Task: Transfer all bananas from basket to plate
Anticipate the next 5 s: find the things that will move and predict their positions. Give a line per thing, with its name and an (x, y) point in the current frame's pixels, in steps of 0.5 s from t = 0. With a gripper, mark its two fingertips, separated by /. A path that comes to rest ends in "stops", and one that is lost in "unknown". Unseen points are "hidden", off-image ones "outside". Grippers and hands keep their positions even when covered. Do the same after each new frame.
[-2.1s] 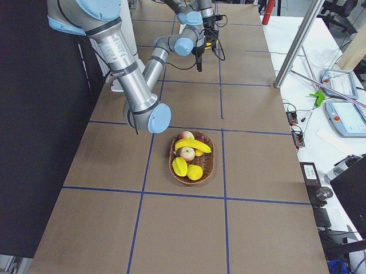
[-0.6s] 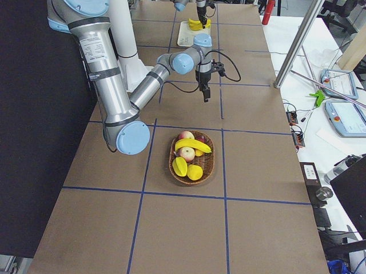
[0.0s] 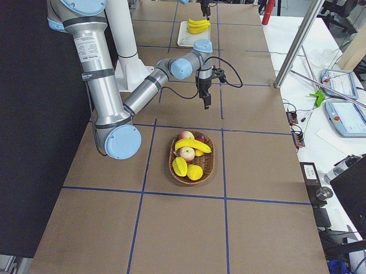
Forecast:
yellow banana: (193, 145) (193, 145) (193, 145) (192, 146) (192, 145) (193, 143) (196, 129) (201, 109) (201, 90) (201, 72) (201, 60)
robot's left gripper: (205, 16)/(209, 19) (206, 14)/(210, 17) (206, 14)/(210, 17) (206, 14)/(209, 17) (206, 14)/(209, 17) (206, 14)/(209, 17) (207, 14)/(210, 17) (209, 21)/(213, 21) (207, 32)/(213, 31) (204, 40)/(213, 38) (200, 50)/(209, 48)
robot's right gripper: (200, 101)/(205, 112) (192, 121)/(196, 132) (195, 135)/(194, 145) (193, 141)/(193, 149) (190, 146)/(190, 152) (190, 145)/(190, 149) (193, 131)/(194, 135) (198, 107)/(199, 112) (202, 81)/(202, 86) (198, 67)/(199, 72) (196, 59)/(197, 64)

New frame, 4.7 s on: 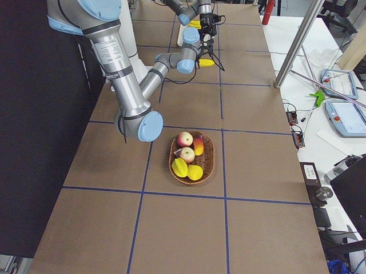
yellow banana: (201, 63) (200, 57) (199, 55) (199, 55) (200, 51) (203, 44) (207, 36) (203, 34) (199, 33) stops
robot's left gripper: (203, 45)/(212, 43) (198, 54)/(207, 52) (196, 57)/(205, 55) (198, 59)/(203, 58) (200, 58)/(203, 58) (207, 53)/(210, 53) (212, 40)/(214, 40) (206, 32)/(208, 33) (202, 28)/(204, 30) (202, 17)/(203, 21) (204, 5)/(202, 11)
robot's right gripper: (197, 62)/(198, 67) (195, 56)/(196, 61) (193, 53)/(194, 59) (193, 53)/(194, 59) (192, 50)/(195, 63) (196, 59)/(197, 73) (203, 81)/(204, 94) (205, 101)/(209, 113) (206, 108)/(210, 120) (209, 117)/(214, 130) (210, 135)/(219, 149)

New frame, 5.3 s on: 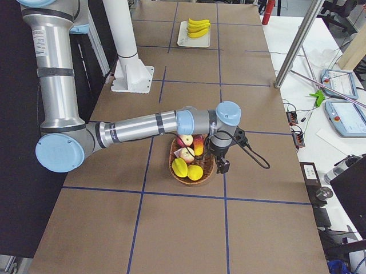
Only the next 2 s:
robot's right gripper: (209, 152)/(219, 169) (201, 176)/(206, 196) stops

